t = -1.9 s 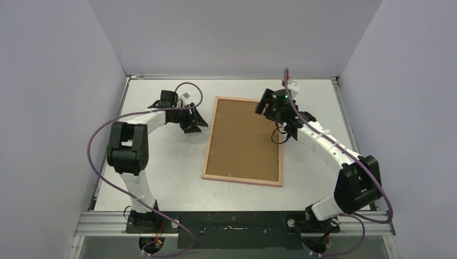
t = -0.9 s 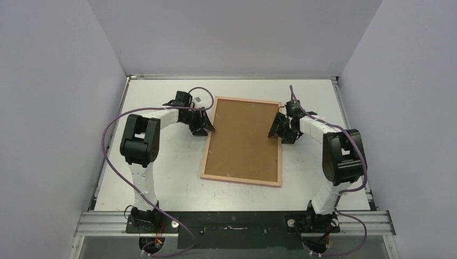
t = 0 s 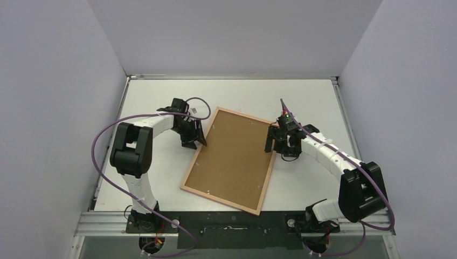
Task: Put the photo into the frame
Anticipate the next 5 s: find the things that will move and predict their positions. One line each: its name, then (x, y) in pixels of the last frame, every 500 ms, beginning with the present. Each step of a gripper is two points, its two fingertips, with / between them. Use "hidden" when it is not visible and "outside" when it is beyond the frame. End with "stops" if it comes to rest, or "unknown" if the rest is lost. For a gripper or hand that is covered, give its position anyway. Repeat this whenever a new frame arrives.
pink wooden picture frame with photo: (234, 157) (234, 157) (234, 157) (234, 157) (234, 157) (234, 157) (234, 157) (239, 159) (245, 159) stops
robot's left gripper: (198, 148)/(206, 145) (196, 151)/(201, 149) (197, 151)/(200, 151) (197, 151)/(200, 151) (197, 151)/(200, 151) (197, 151)/(200, 151) (194, 149)/(200, 147) (203, 152)/(205, 151) (208, 155)/(212, 153) (209, 143)/(212, 142) (210, 144)/(212, 143)
robot's right gripper: (267, 151)/(283, 155) (268, 149)/(282, 148) (268, 147)/(281, 147) (269, 147)/(278, 147) (272, 147)/(277, 147) (272, 147)/(278, 147) (270, 135)/(281, 137) (246, 129)/(254, 133) (221, 124)/(227, 128) (211, 122)/(218, 126) (212, 124)/(218, 127)

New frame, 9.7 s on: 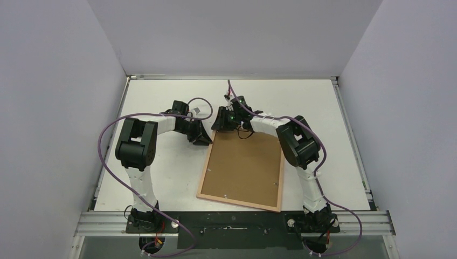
robot's left gripper: (211, 144)/(212, 143) (207, 138)/(211, 135) (207, 123)/(213, 119) (214, 119)/(219, 117) (215, 121)/(217, 120) stops
robot's right gripper: (211, 129)/(215, 130) (225, 117)/(232, 120) (243, 116)/(252, 119) (244, 120)/(253, 123) (244, 118)/(253, 120) (247, 116)/(256, 118) (241, 119)/(252, 121) (238, 118)/(248, 119) (240, 118)/(248, 119) (243, 118)/(250, 119) (245, 118)/(252, 119)

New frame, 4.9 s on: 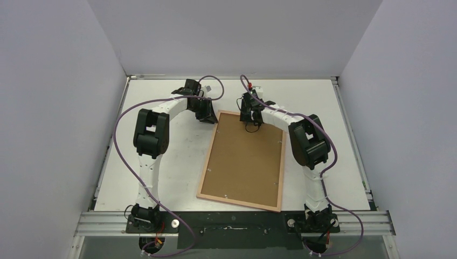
robot's left gripper: (215, 123)/(217, 122) (215, 123)/(217, 122) (215, 123)/(217, 122) (215, 123)/(217, 122) (215, 123)/(217, 122) (215, 123)/(217, 122) (214, 123)/(217, 122) (214, 123)/(216, 122) (214, 123)/(216, 122) (201, 116)/(206, 114) (158, 120)/(178, 116)
robot's right gripper: (244, 118)/(252, 119) (246, 117)/(253, 118) (248, 116)/(255, 118) (246, 115)/(254, 117) (252, 115)/(261, 118) (254, 115)/(259, 117) (255, 116)/(256, 117) (254, 115)/(254, 116) (251, 113)/(255, 115) (256, 106)/(264, 109) (216, 130)/(226, 130)

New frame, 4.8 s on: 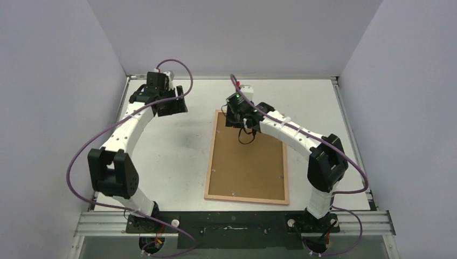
pink wooden picture frame with photo: (248, 157) (248, 157) (248, 157) (248, 157) (246, 155) (244, 147) (244, 134) (246, 133) (246, 131) (244, 128) (239, 124)
robot's left gripper: (173, 113)/(186, 110) (144, 132)/(165, 125) (145, 154)/(162, 141) (158, 160)/(171, 145) (163, 160)/(175, 145) (180, 154)/(191, 142) (202, 140)/(207, 134) (208, 140)/(210, 139) (212, 139)/(215, 138) (211, 137)/(214, 137) (203, 109)/(205, 110)
robot's right gripper: (230, 122)/(239, 123) (208, 143)/(217, 143) (207, 150)/(214, 149) (209, 154)/(212, 153) (207, 153)/(210, 153) (207, 133)/(210, 134) (211, 116)/(214, 116) (213, 115)/(215, 116) (216, 110)/(218, 112) (213, 103)/(224, 110) (235, 80)/(251, 93)

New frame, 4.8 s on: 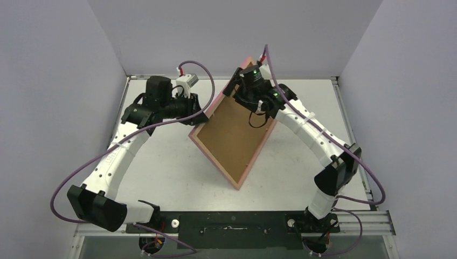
pink wooden picture frame with photo: (239, 123) (241, 127) (243, 131) (245, 134) (246, 134) (250, 131) (267, 125) (253, 127) (243, 129) stops
robot's left gripper: (205, 118)/(208, 119) (211, 111)/(214, 114) (222, 119)/(225, 122) (225, 121)/(227, 125) (225, 123)/(228, 127) (229, 119)/(241, 136) (228, 116)/(243, 129) (211, 115)/(226, 119) (196, 126)/(209, 126) (192, 128)/(206, 128) (196, 116)/(210, 117)
robot's right gripper: (225, 91)/(241, 102) (238, 84)/(253, 98) (247, 95)/(262, 109) (254, 100)/(265, 113) (255, 102)/(259, 107) (263, 96)/(266, 101) (281, 107)/(283, 111) (274, 133)/(276, 136) (271, 131)/(273, 134) (271, 138)/(274, 140) (273, 137)/(280, 142)

